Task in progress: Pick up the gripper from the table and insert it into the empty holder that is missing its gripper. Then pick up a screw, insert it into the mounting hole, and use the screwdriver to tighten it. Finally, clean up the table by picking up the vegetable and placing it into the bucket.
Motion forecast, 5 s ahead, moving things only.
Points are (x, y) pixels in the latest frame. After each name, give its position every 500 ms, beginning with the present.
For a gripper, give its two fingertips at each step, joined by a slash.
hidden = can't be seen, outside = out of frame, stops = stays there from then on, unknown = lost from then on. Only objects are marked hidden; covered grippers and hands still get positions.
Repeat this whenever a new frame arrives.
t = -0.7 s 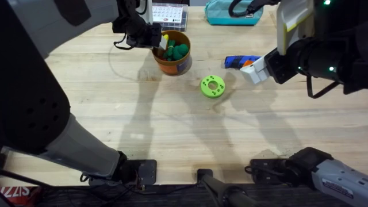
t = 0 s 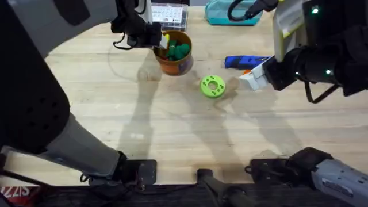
orange-brown bucket: (173, 53) (174, 53) (175, 53) (175, 53) (175, 53) (177, 55) (180, 58) (183, 61) stops
yellow toy corn: (164, 44) (165, 45) (165, 47) (166, 46) (166, 45) (168, 46) (173, 49) (177, 51) stops
dark green toy cucumber: hidden hidden hidden (162, 47) (162, 47) (163, 46) (164, 44) (164, 41) (159, 35) (154, 28) (143, 5)
left gripper: (166, 49)/(158, 51) (170, 48)/(154, 50) (174, 48)/(149, 50) (168, 30)/(139, 34) (160, 20)/(132, 26) (164, 34)/(143, 40) (167, 38)/(153, 41) (168, 40)/(160, 40) (164, 35)/(154, 35) (159, 30)/(149, 29) (151, 2)/(139, 1)

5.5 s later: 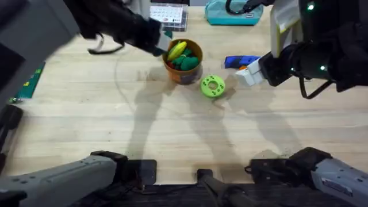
dark green toy cucumber: (163, 44) (181, 58) stops
left gripper: (167, 45)/(158, 44) (185, 62)/(175, 60) (170, 66)/(151, 62) (155, 70)/(127, 65) (144, 74)/(108, 67) (144, 74)/(108, 67) (144, 73)/(108, 66) (145, 68)/(107, 62) (144, 63)/(105, 56) (141, 62)/(104, 55) (139, 63)/(103, 57)
right gripper: (237, 71)/(240, 68) (237, 71)/(240, 68) (243, 65)/(246, 61) (249, 58)/(253, 55) (254, 52)/(258, 49) (254, 52)/(258, 49) (254, 52)/(258, 49) (257, 53)/(279, 49) (262, 56)/(301, 51) (266, 60)/(301, 57) (269, 62)/(302, 60)

